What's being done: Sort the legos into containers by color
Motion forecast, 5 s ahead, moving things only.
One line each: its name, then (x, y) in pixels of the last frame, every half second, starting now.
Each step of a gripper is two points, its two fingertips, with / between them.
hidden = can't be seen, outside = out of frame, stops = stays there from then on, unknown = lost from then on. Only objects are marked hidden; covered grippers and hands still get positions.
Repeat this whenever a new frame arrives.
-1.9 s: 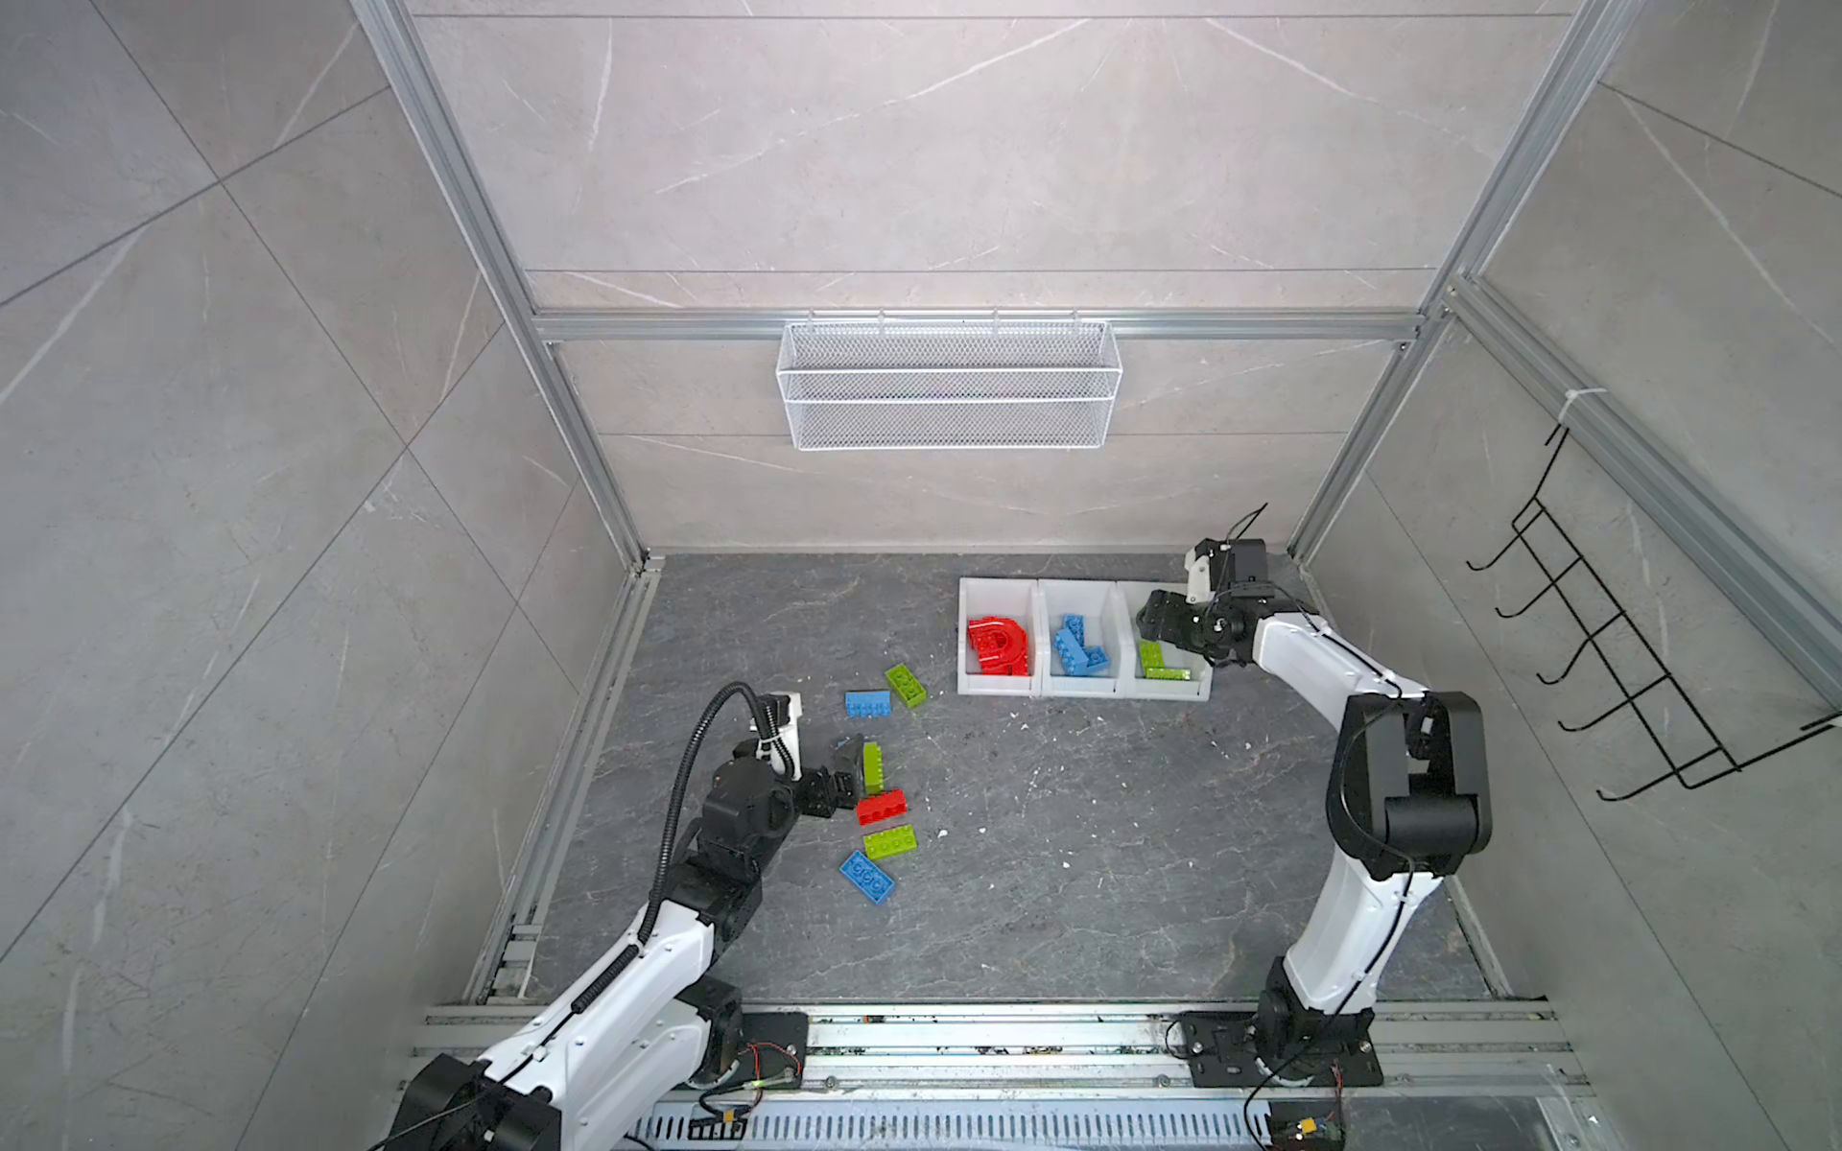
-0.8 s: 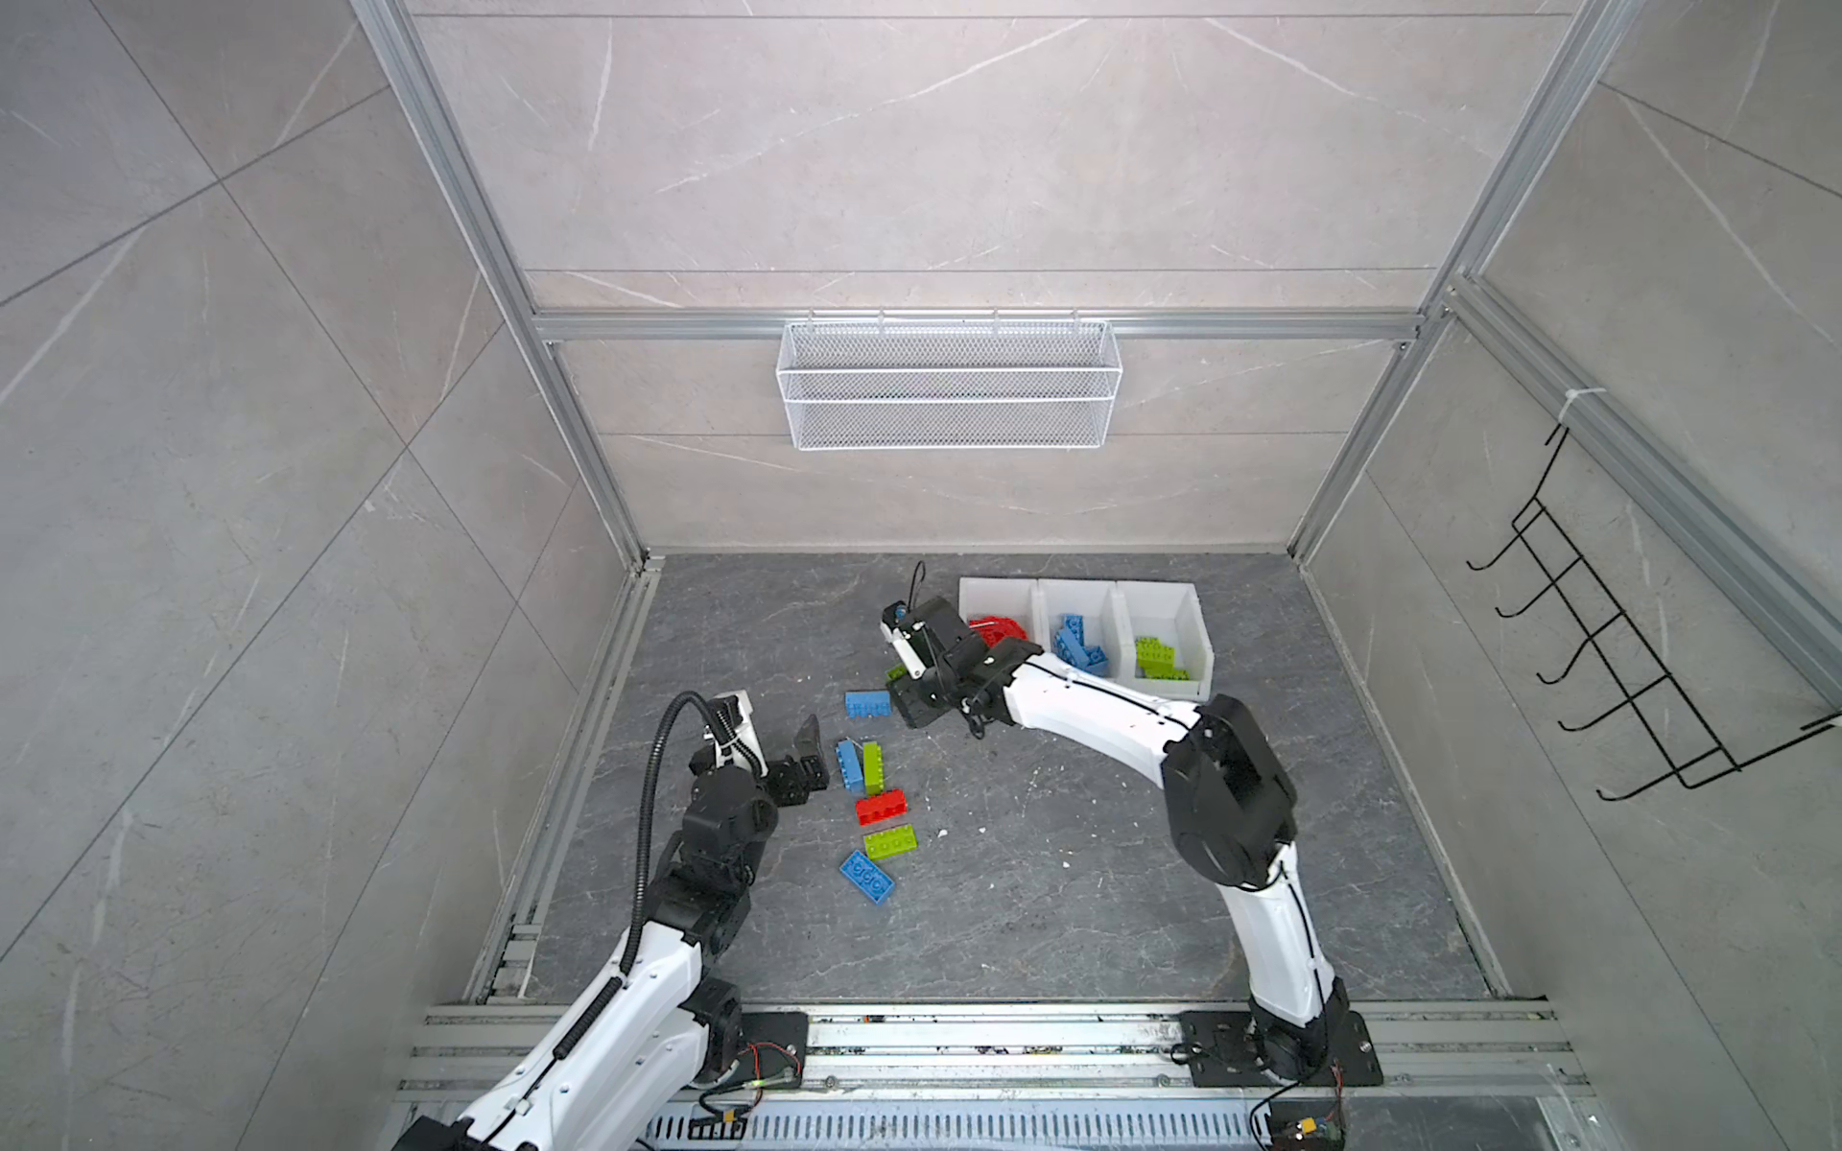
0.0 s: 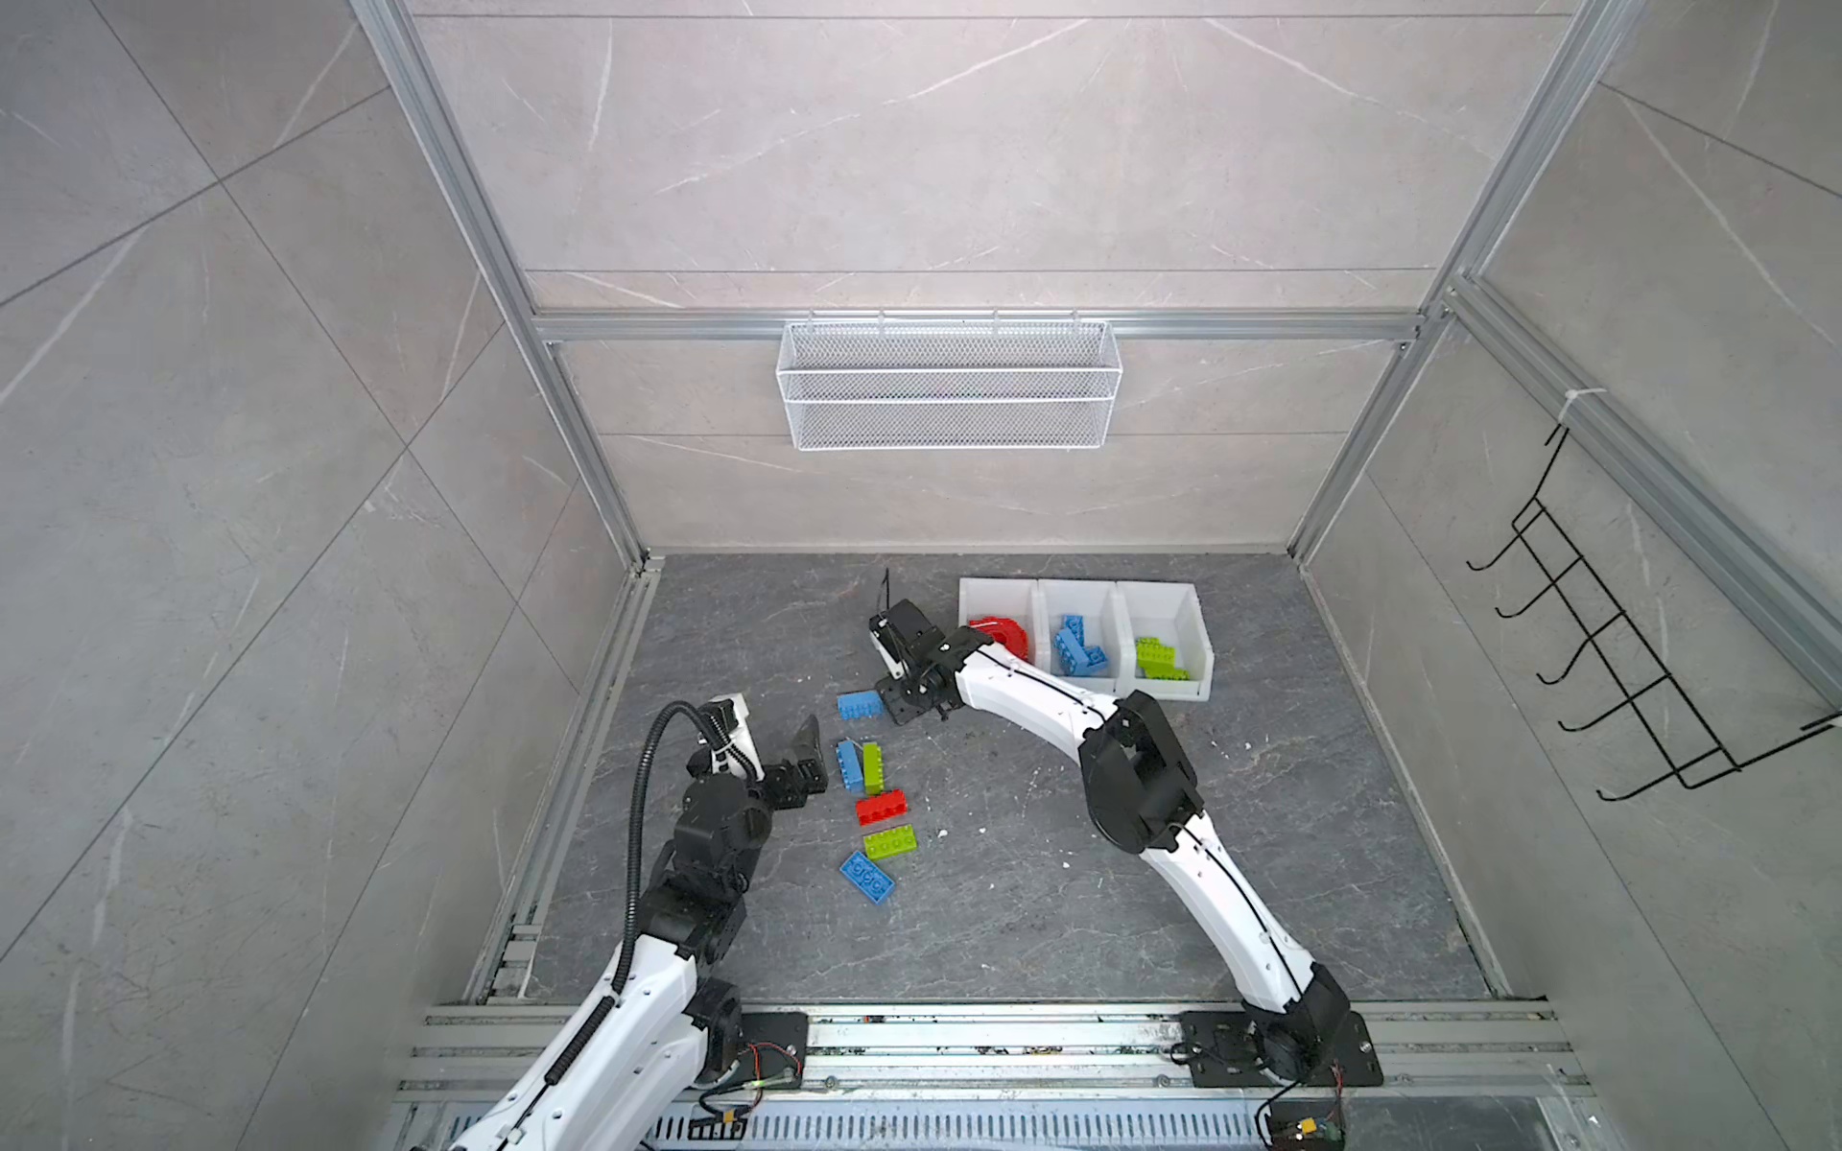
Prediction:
green lego brick: hidden hidden (1107, 578) (1171, 613) (1154, 636) hidden (1148, 639) stops
robot's left gripper: (741, 726)/(812, 720) (748, 729)/(819, 725) (770, 726)/(837, 726) (784, 722)/(850, 725) (780, 723)/(847, 724) (779, 712)/(847, 711) (822, 814)/(891, 809) (853, 895)/(927, 891) (813, 903)/(881, 887) (809, 898)/(881, 880) (842, 886)/(912, 871)
robot's right gripper: (891, 704)/(921, 687) (915, 708)/(934, 698) (1103, 595)/(1123, 597) (1156, 631)/(1176, 635) (1140, 638)/(1183, 646) (1075, 645)/(1122, 644) (1060, 722)/(1106, 712) (1064, 714)/(1113, 700) (1057, 719)/(1099, 704) (1008, 747)/(1047, 727) (1014, 740)/(1057, 720)

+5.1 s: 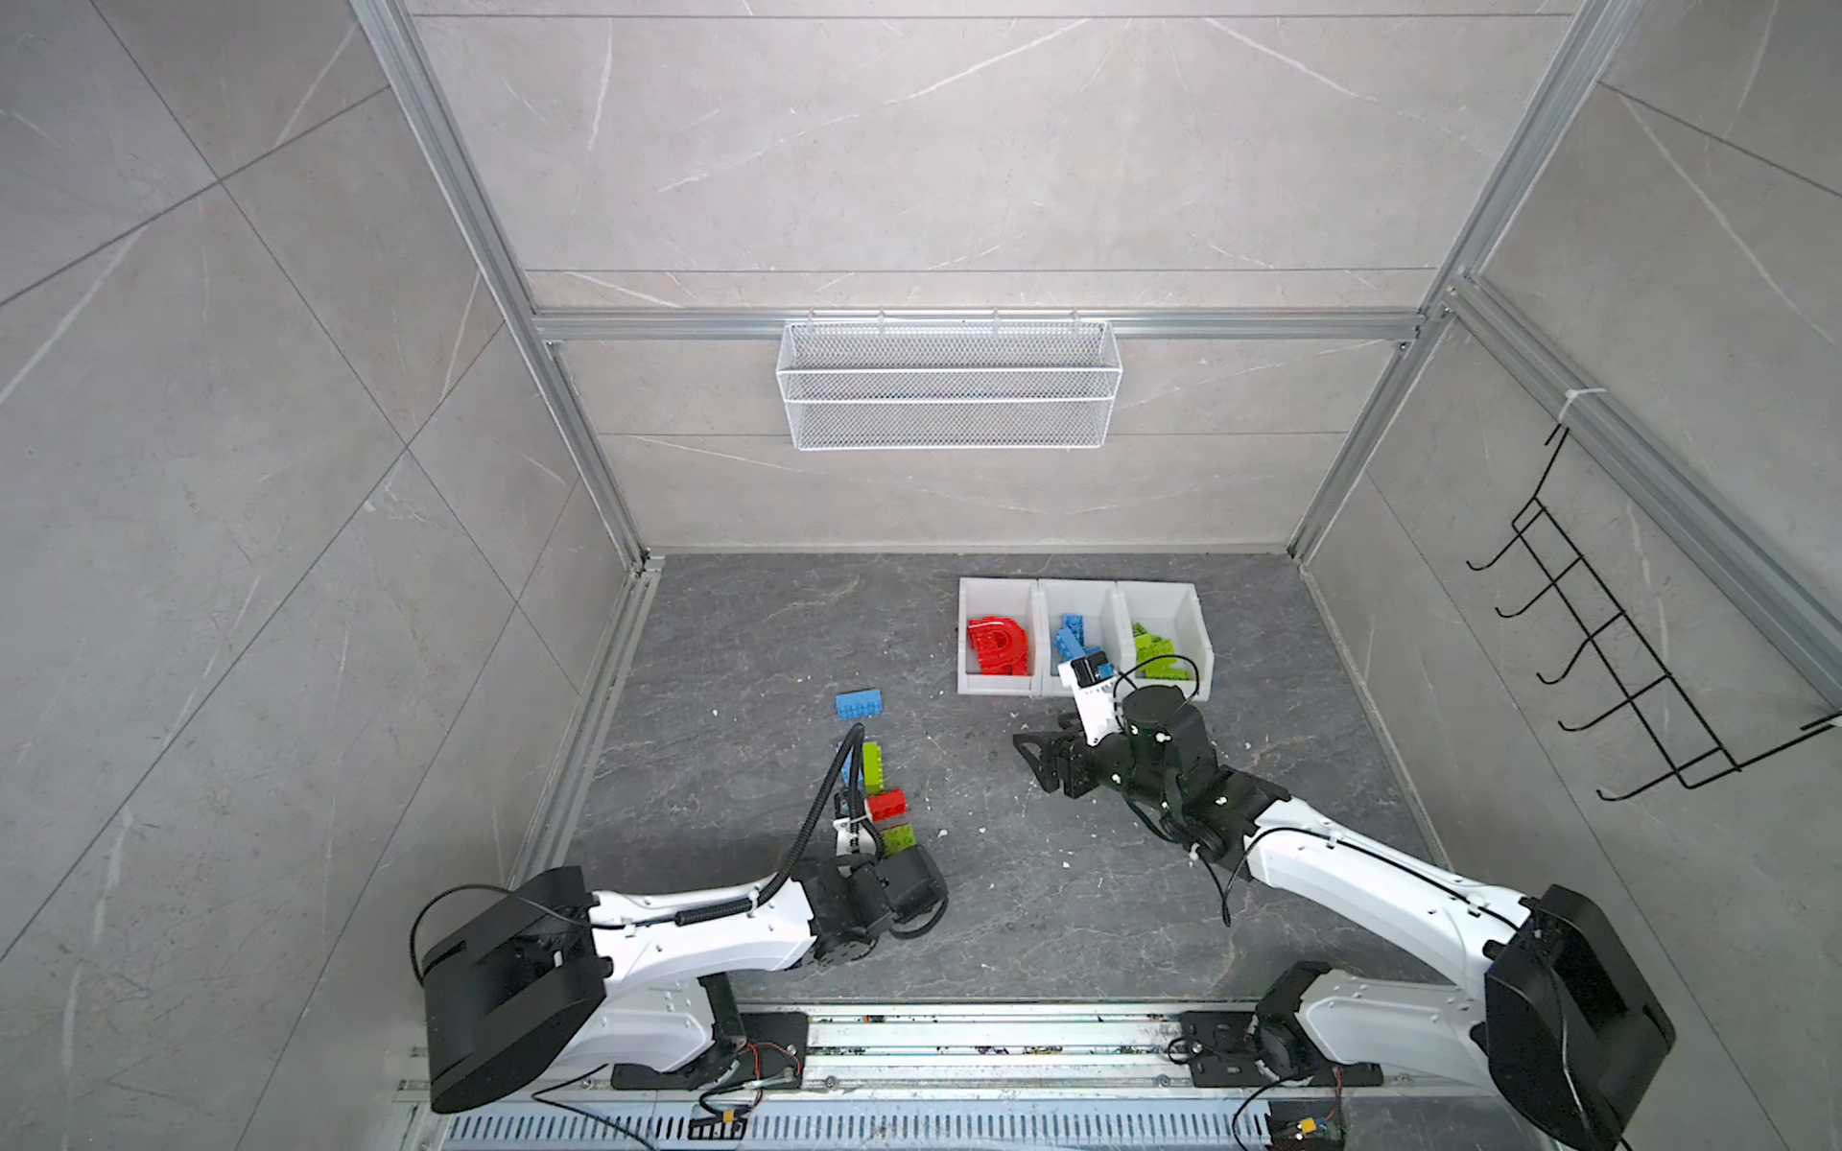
blue lego brick: hidden hidden hidden hidden hidden hidden (1091, 693) (1094, 731) hidden hidden hidden
robot's left gripper: (848, 884)/(916, 869) (877, 866)/(930, 862) (884, 873)/(912, 872) (864, 877)/(887, 875) (991, 682)/(1013, 686) (1067, 612)/(1085, 619) (1068, 616)/(1111, 637) (1032, 583)/(1083, 604) (815, 687)/(886, 694) (753, 743)/(828, 742) (741, 739)/(817, 735)
robot's right gripper: (1014, 740)/(1057, 719) (1016, 738)/(1060, 718) (1030, 734)/(1076, 713) (1084, 713)/(1143, 697) (1130, 708)/(1193, 703) (1143, 705)/(1209, 704) (1128, 712)/(1192, 709) (1112, 708)/(1175, 703) (1056, 719)/(1125, 710) (1061, 732)/(1126, 736) (1058, 729)/(1115, 732)

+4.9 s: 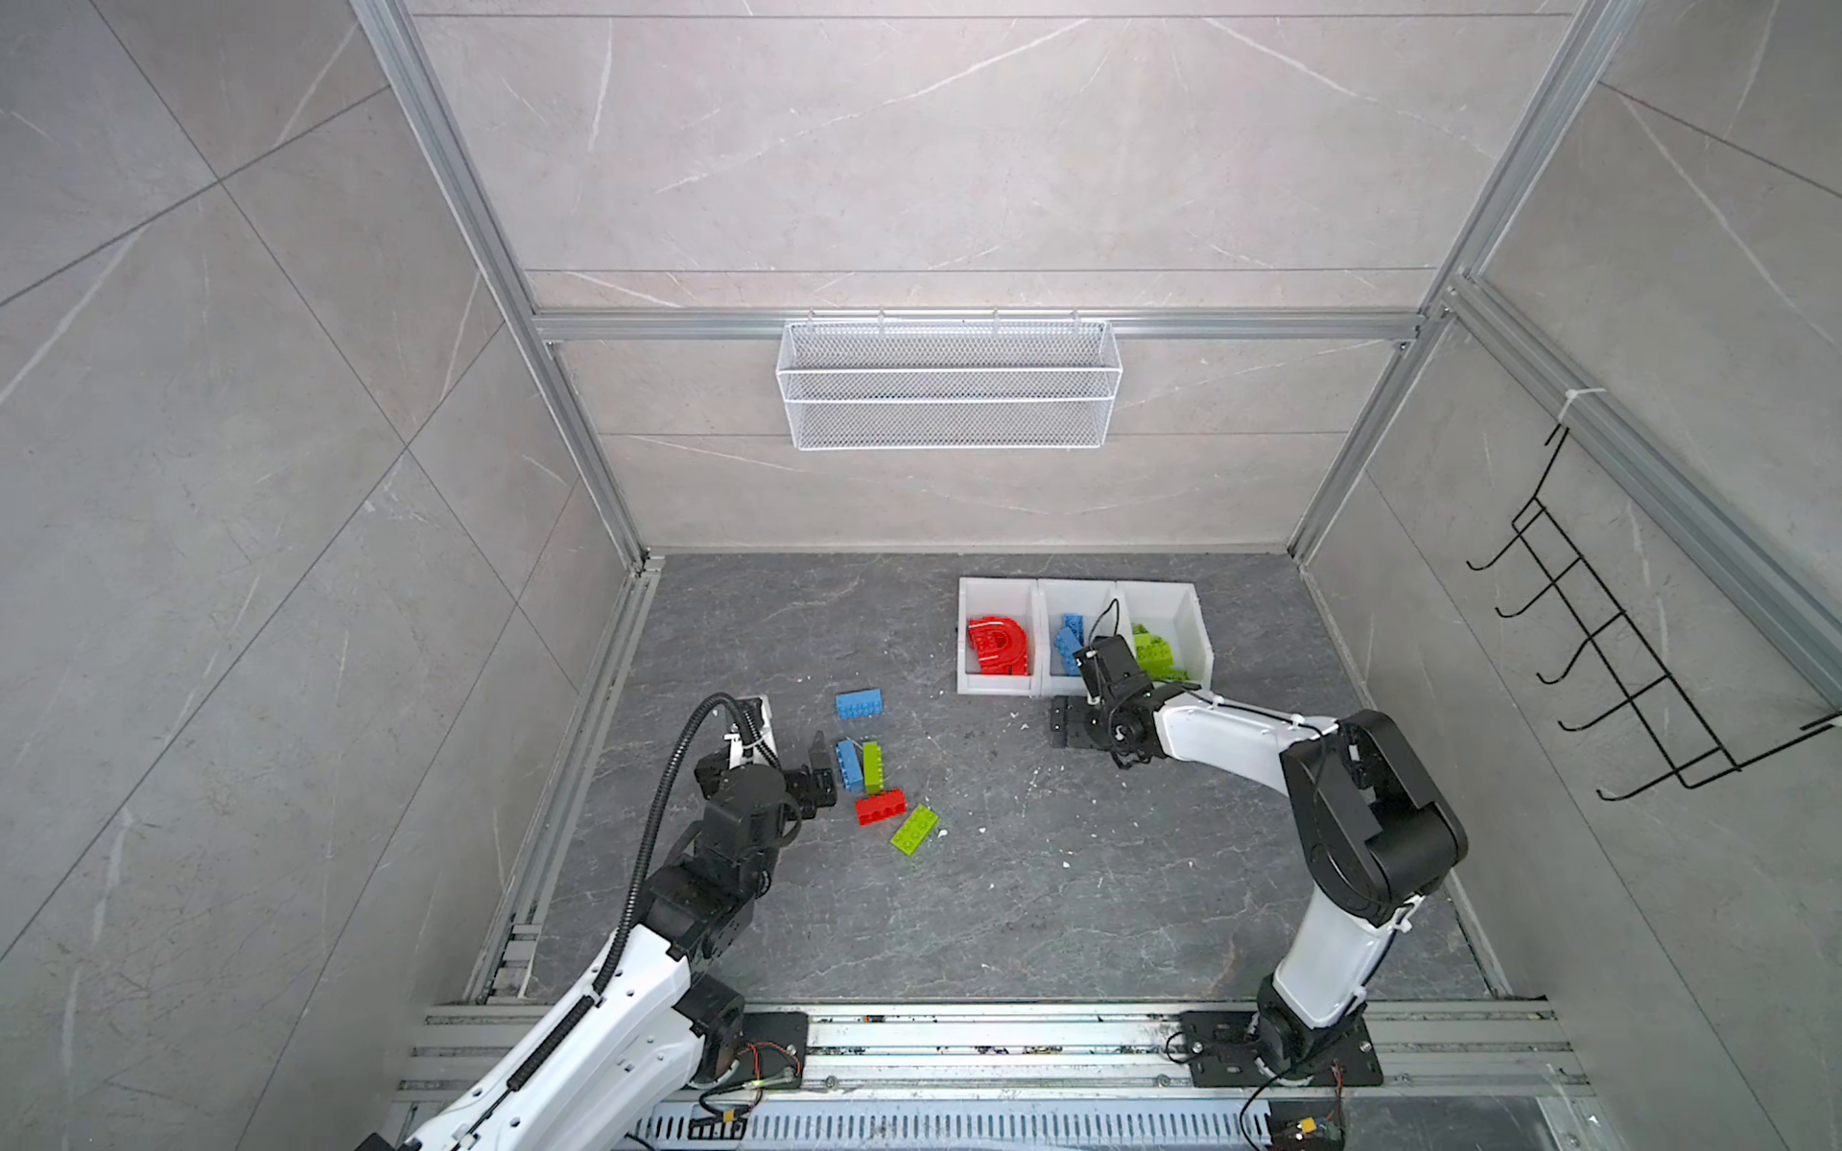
robot's right gripper: (1056, 725)/(1113, 729) (1068, 734)/(1114, 735) (1064, 698)/(1109, 698) (1058, 623)/(1100, 625) (1064, 604)/(1117, 609) (1021, 631)/(1072, 627) (892, 773)/(941, 744) (853, 827)/(918, 793) (846, 822)/(907, 792) (855, 820)/(899, 799) (898, 770)/(942, 757)

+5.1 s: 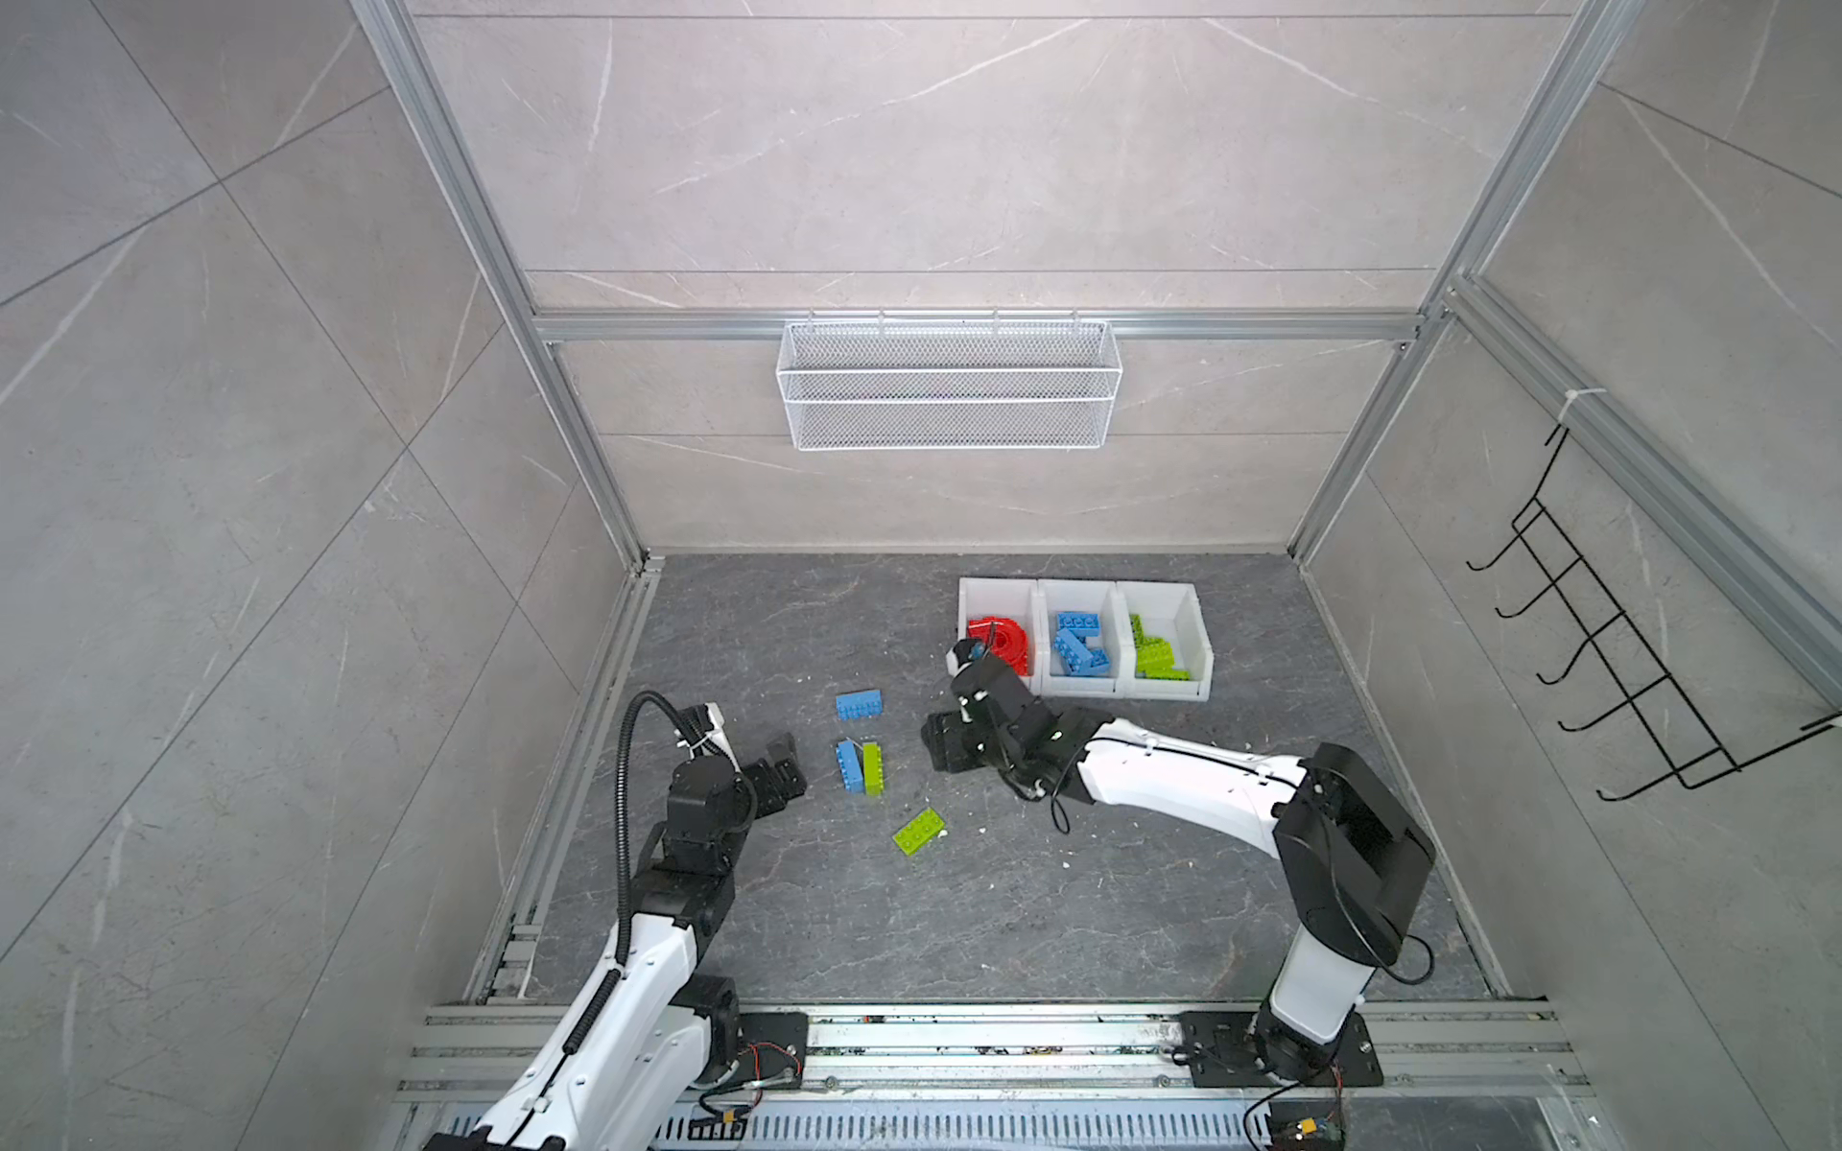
robot's right gripper: (924, 735)/(968, 726) (981, 656)/(1022, 653) (987, 600)/(1026, 601) (984, 614)/(1037, 612) (929, 720)/(986, 690) (898, 859)/(947, 809) (899, 864)/(947, 814) (901, 852)/(939, 813) (920, 824)/(954, 794) (1046, 657)/(1087, 651) (1115, 605)/(1153, 615)

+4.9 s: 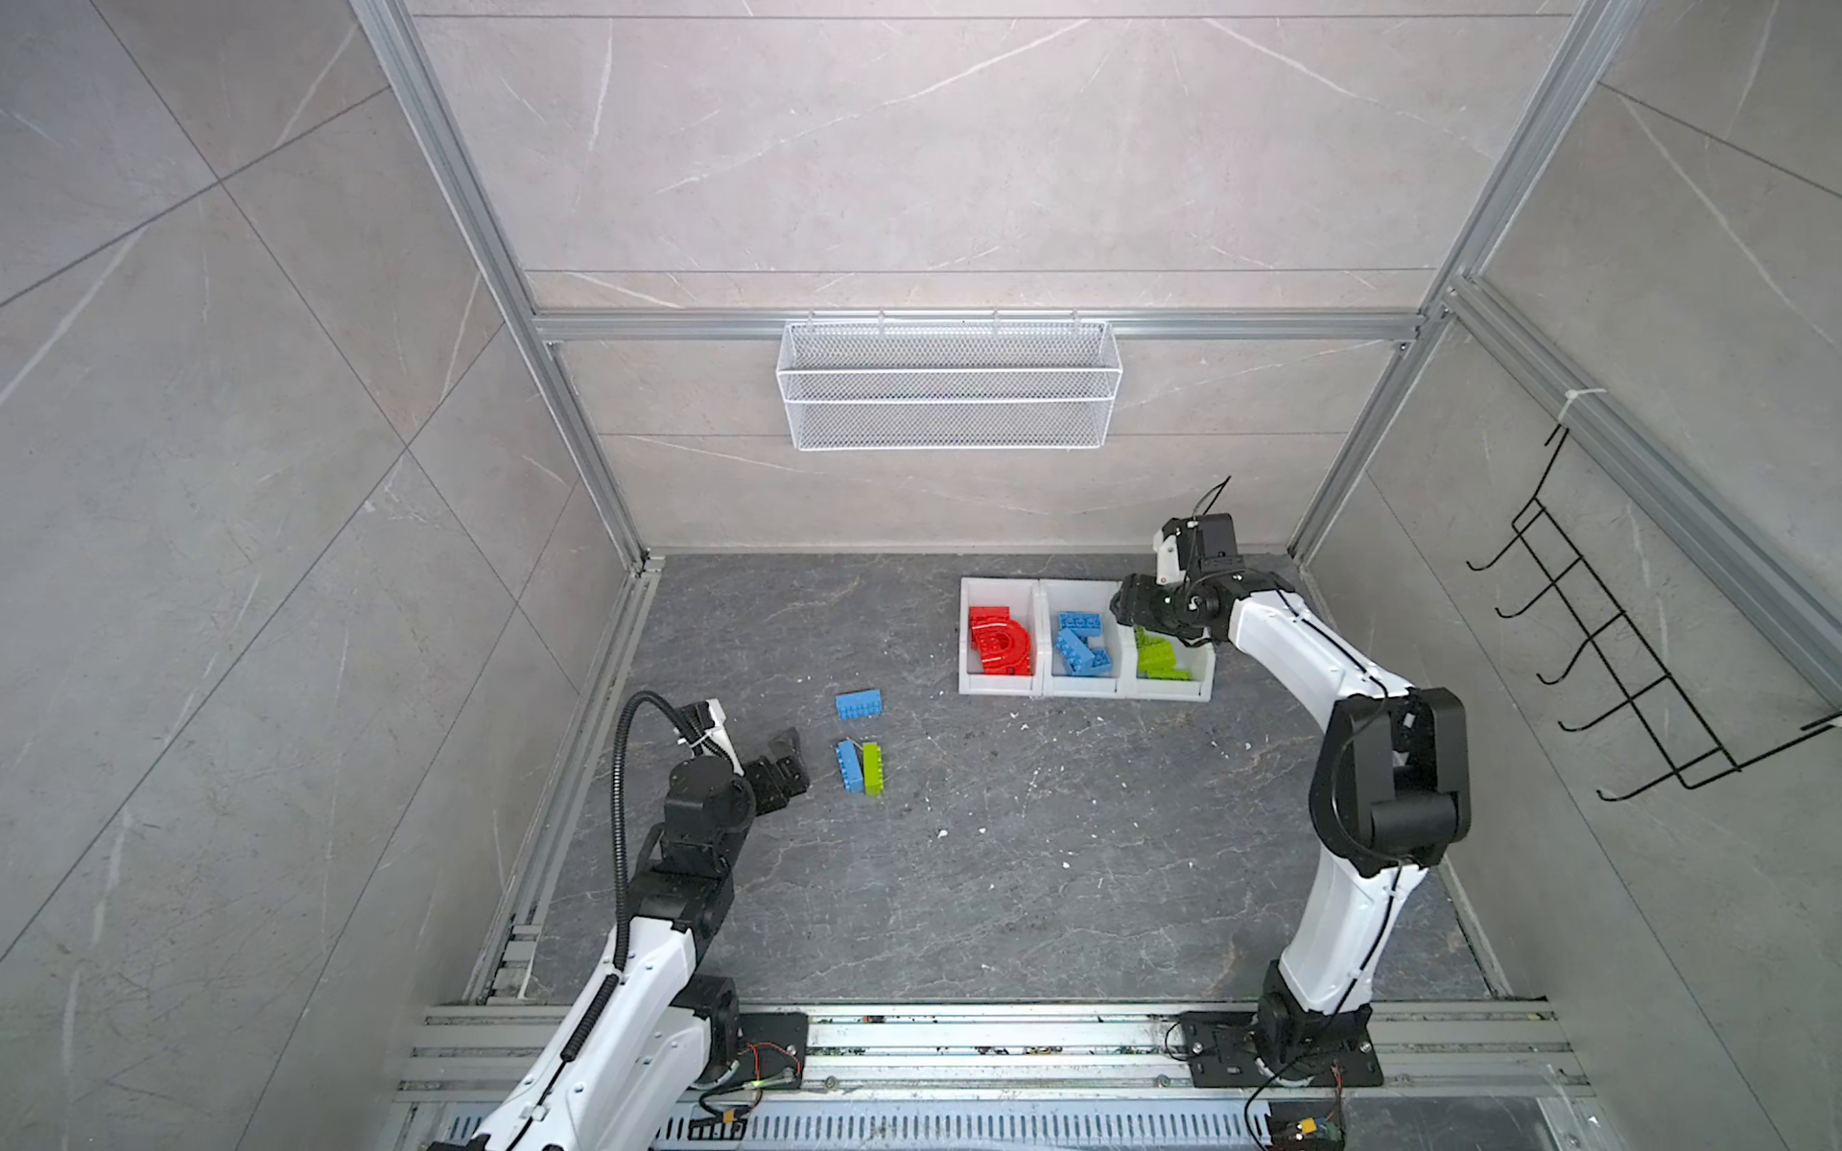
green lego brick: (872, 765) (872, 765) (872, 765) (872, 765) hidden hidden hidden hidden hidden hidden (979, 684)
robot's right gripper: (1113, 605)/(1152, 614) (1131, 605)/(1179, 622) (1039, 631)/(1080, 639) (874, 769)/(916, 759) (857, 758)/(901, 747) (859, 762)/(901, 752) (871, 763)/(907, 754) (873, 773)/(906, 762) (873, 770)/(897, 763) (882, 768)/(899, 762) (994, 675)/(1009, 674)

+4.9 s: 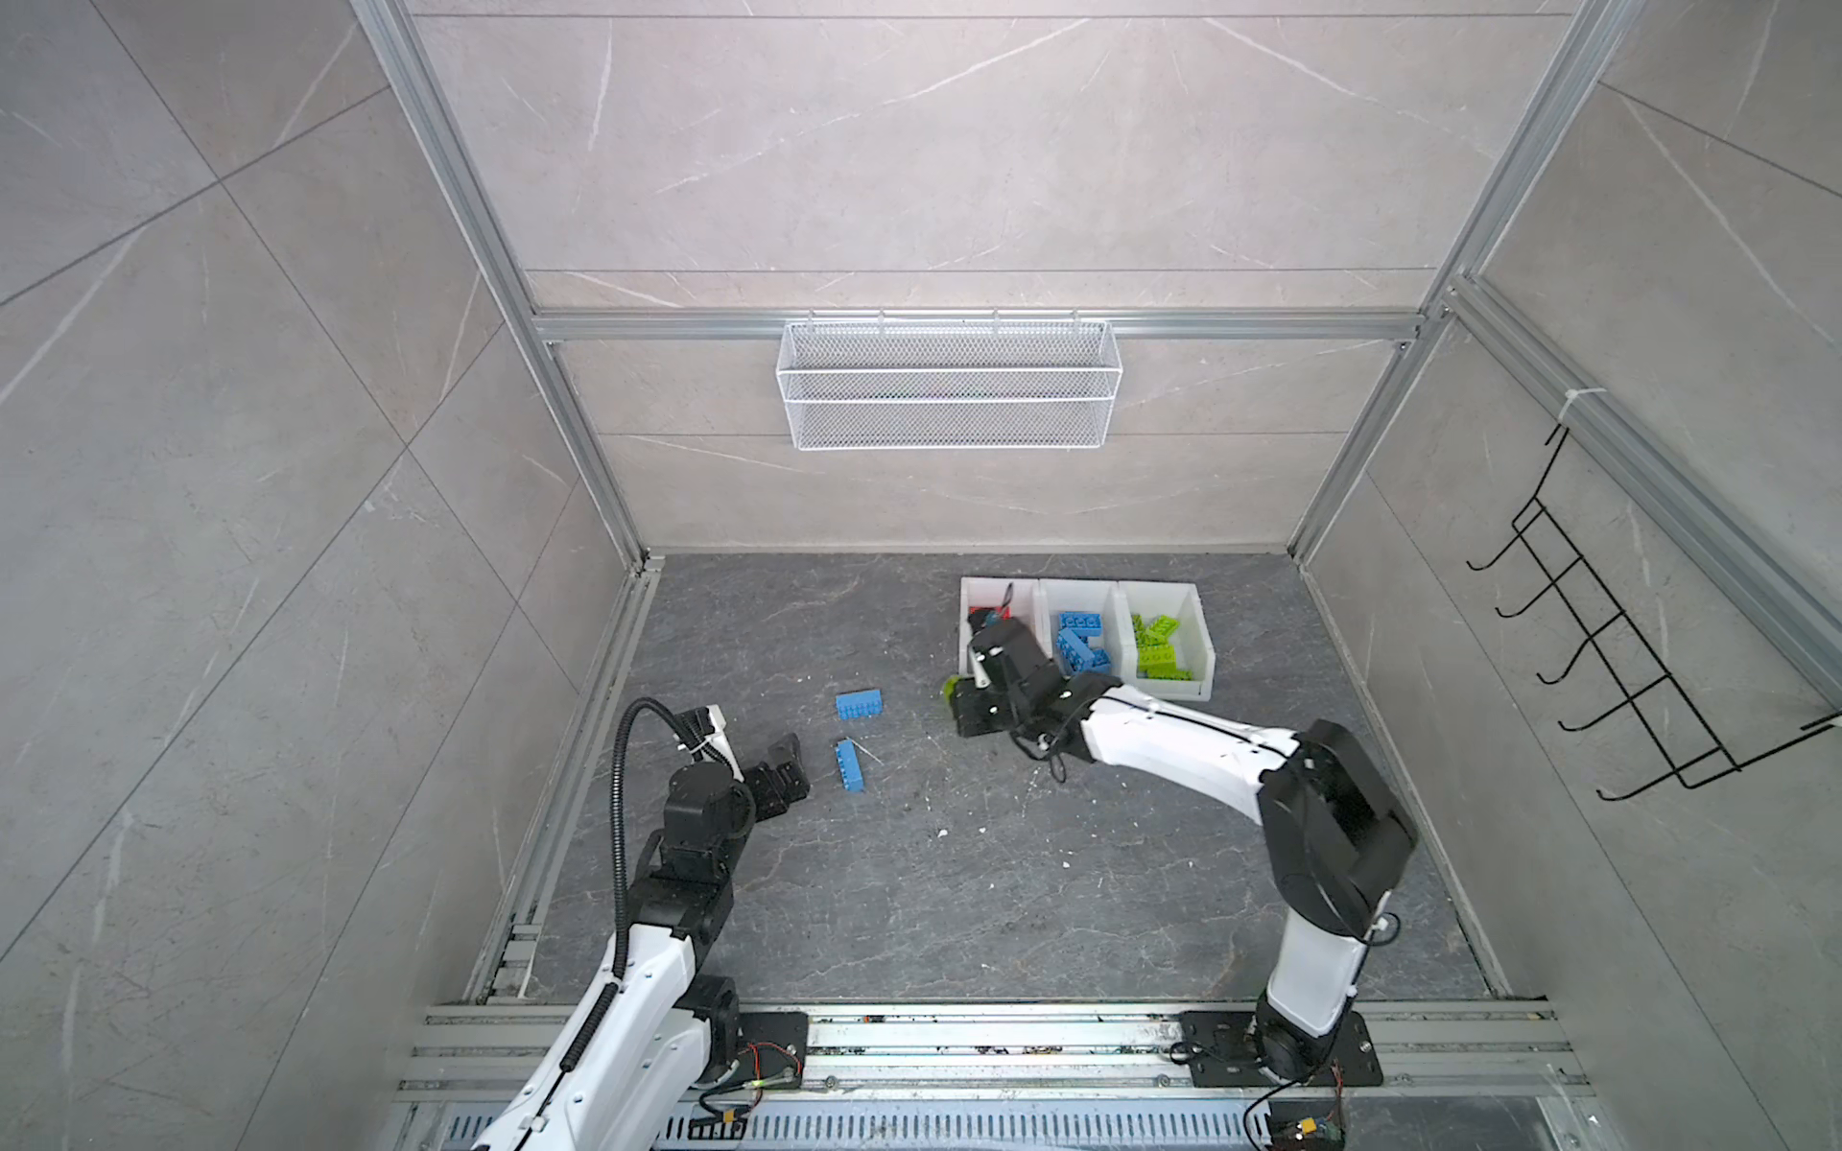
green lego brick: (956, 693) (1072, 647) (1164, 615) hidden hidden (1160, 630) (1160, 630) (1160, 630) (1160, 630) hidden hidden
blue lego brick: (849, 765) (849, 765) (849, 765) (849, 765) (849, 765) (849, 765) hidden hidden (969, 666) (1064, 594) (1076, 622)
robot's right gripper: (951, 702)/(966, 700) (1134, 616)/(1149, 620) (1153, 614)/(1175, 623) (1100, 615)/(1139, 622) (867, 762)/(910, 750) (834, 751)/(876, 738) (831, 768)/(865, 754) (849, 773)/(866, 766) (955, 682)/(971, 681) (1064, 596)/(1079, 598) (1075, 611)/(1100, 615)

